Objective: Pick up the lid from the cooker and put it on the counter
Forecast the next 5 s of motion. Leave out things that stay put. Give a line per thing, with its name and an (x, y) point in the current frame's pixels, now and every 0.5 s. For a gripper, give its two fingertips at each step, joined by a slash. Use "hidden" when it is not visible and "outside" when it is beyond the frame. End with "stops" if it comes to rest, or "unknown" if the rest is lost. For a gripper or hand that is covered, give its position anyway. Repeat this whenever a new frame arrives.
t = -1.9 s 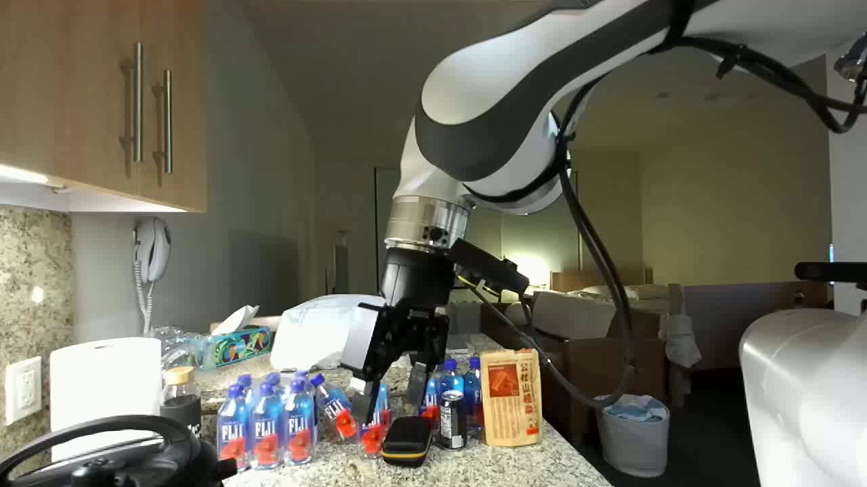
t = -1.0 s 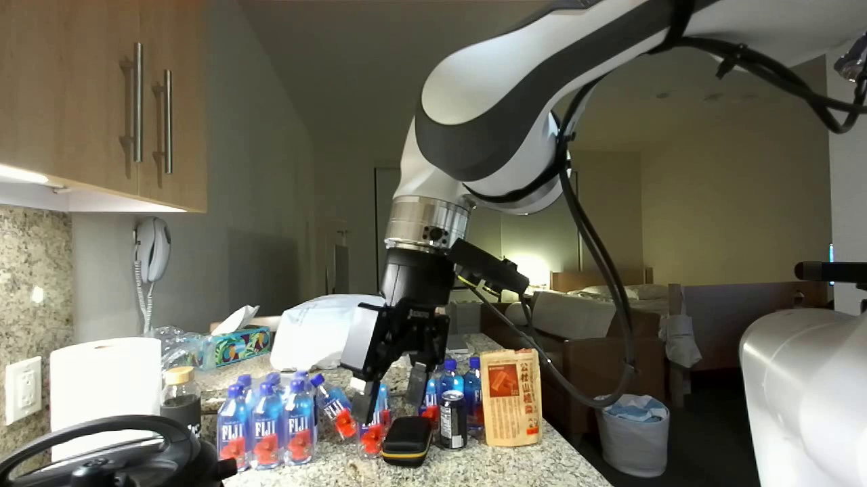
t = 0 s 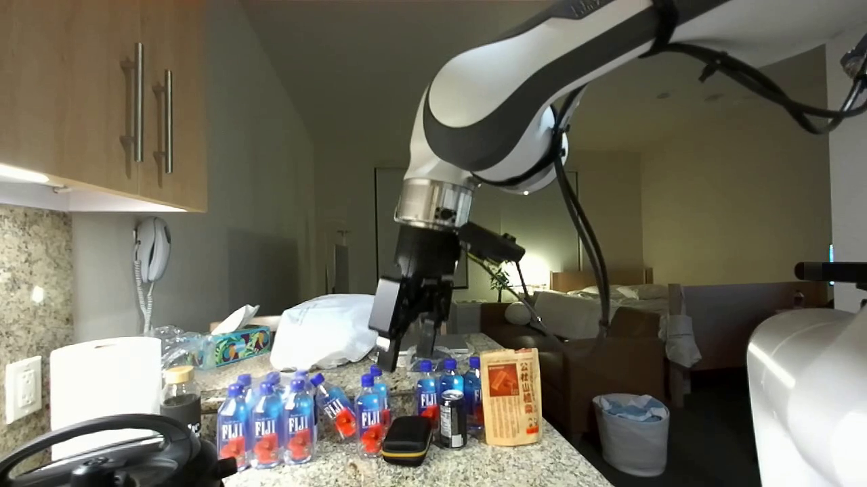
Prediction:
gripper: (424, 351)/(388, 365) (442, 286)/(419, 293) (427, 287)/(404, 295) (329, 292)/(303, 297) (269, 303)/(243, 307) (267, 303)/(240, 307) (199, 341)/(168, 351) (129, 386)/(95, 393) (114, 416)/(77, 425) (112, 443)/(77, 451) (103, 453)/(77, 457)

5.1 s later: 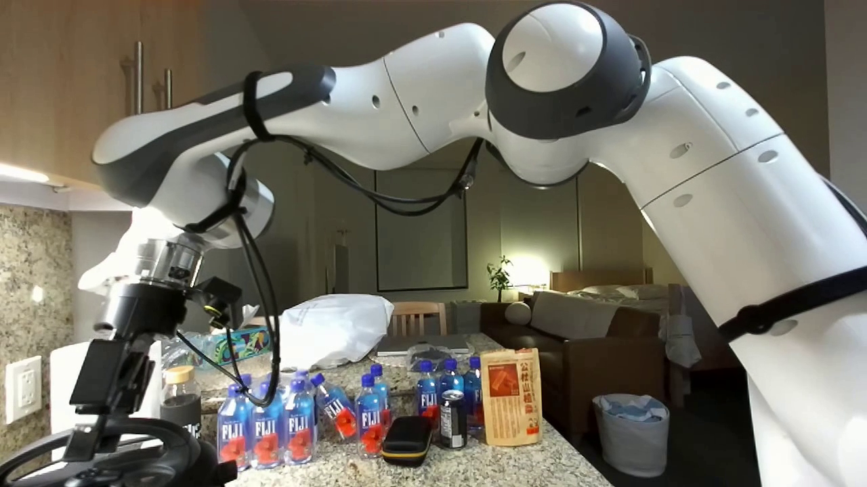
black cooker lid with handle: (98, 479) (92, 471) (86, 463) (82, 455) (92, 449) (101, 442) (121, 434) (155, 423) (190, 413) (239, 405) (313, 416)
gripper: (104, 455)/(79, 459) (104, 480)/(96, 480) (80, 465)/(79, 465) (37, 439)/(35, 438) (39, 411)/(37, 410) (96, 391)/(94, 390) (95, 412)/(94, 411) (138, 416)/(137, 415) (184, 385)/(183, 384) (234, 372)/(234, 371) (305, 387)/(304, 386)

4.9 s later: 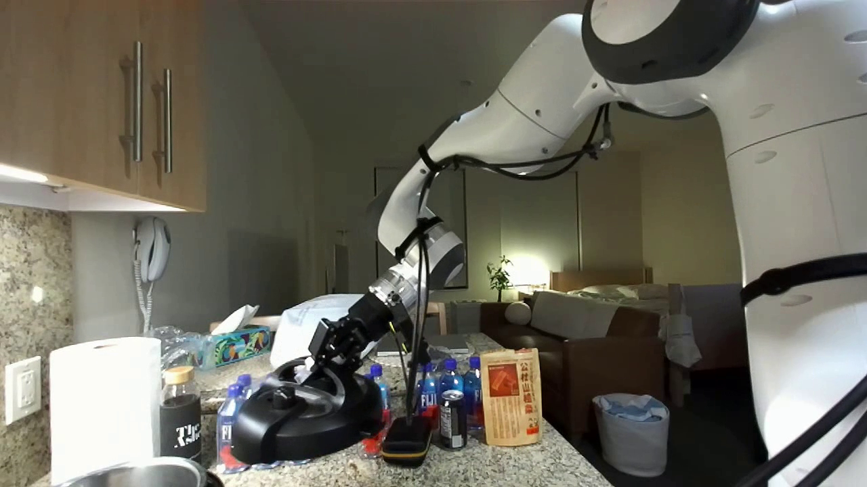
black cooker lid with handle: (306, 414) (354, 433) (381, 448) (407, 464) (432, 479) (448, 486) stops
gripper: (298, 385)/(297, 384) (346, 403)/(345, 403) (355, 414)/(354, 413) (372, 441)/(371, 440) (407, 469)/(406, 468) outside/(424, 486) outside outside/(419, 480) (457, 466)/(425, 453) (469, 408)/(439, 406) (478, 383)/(446, 386)

